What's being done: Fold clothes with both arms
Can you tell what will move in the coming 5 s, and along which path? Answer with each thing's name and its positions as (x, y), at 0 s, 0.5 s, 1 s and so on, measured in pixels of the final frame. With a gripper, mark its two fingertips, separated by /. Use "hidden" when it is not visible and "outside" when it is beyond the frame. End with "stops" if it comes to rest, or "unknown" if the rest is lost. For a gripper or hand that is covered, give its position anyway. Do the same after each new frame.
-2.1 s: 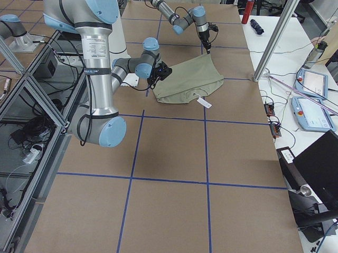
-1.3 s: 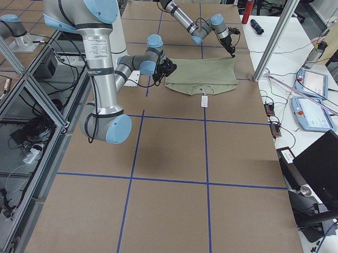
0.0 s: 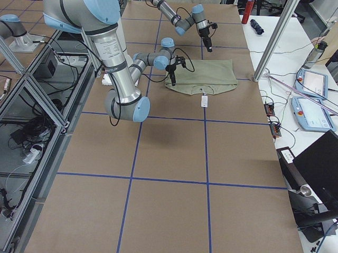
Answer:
robot's left gripper: (209, 52)/(211, 53) (209, 52)/(211, 53) (209, 52)/(211, 52) (207, 49)/(209, 49) (202, 46)/(204, 47) (202, 46)/(203, 46) (202, 45)/(203, 46) (201, 44)/(203, 44) (200, 42)/(202, 42) stops
robot's right gripper: (171, 78)/(174, 86) (171, 81)/(174, 88) (172, 91)/(176, 98) (174, 88)/(179, 95) (183, 79)/(186, 85) (189, 81)/(193, 88) (197, 87)/(201, 93) (208, 89)/(213, 95) (198, 83)/(198, 91) (182, 79)/(177, 88) (175, 81)/(168, 89)

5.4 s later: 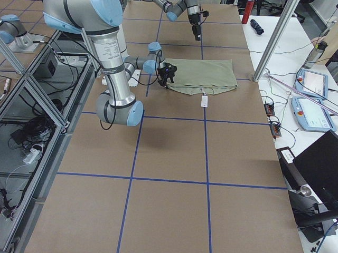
olive green shirt with tag: (201, 76) (201, 76) (201, 76) (200, 77) (200, 77) (200, 77) (200, 77) (196, 77) (194, 77) stops
robot's left gripper: (197, 41)/(199, 42) (197, 41)/(199, 42) (195, 42)/(198, 42) (178, 50)/(181, 51) (164, 59)/(167, 61) (163, 61)/(165, 62) (164, 62)/(165, 62) (165, 59)/(165, 59) (153, 53)/(153, 53) (157, 43)/(157, 43) (177, 44)/(177, 44)
robot's right gripper: (173, 82)/(167, 89) (170, 86)/(169, 86) (169, 84)/(168, 84) (168, 84)/(167, 85) (167, 84)/(167, 84) (167, 84)/(167, 84) (167, 84)/(167, 84) (166, 82)/(165, 83) (153, 77)/(153, 78) (160, 70)/(160, 70) (180, 70)/(180, 70)

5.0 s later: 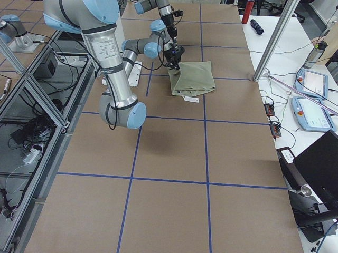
olive green shirt with tag: (191, 77) (194, 77) (196, 77) stops
robot's left gripper: (176, 44)/(177, 44) (192, 51)/(192, 51) (206, 55)/(206, 55) (215, 55)/(217, 56) (216, 46)/(219, 50) (211, 29)/(210, 33) (210, 7)/(207, 12) outside/(204, 2) outside/(201, 0) outside/(196, 1) outside/(194, 2)
robot's right gripper: (180, 70)/(179, 70) (196, 75)/(196, 75) (206, 80)/(206, 81) (221, 84)/(219, 90) (230, 91)/(227, 102) (228, 109)/(227, 121) (214, 141)/(216, 157) (202, 159)/(204, 176) (199, 167)/(203, 185) (192, 164)/(196, 183) (191, 162)/(195, 181)

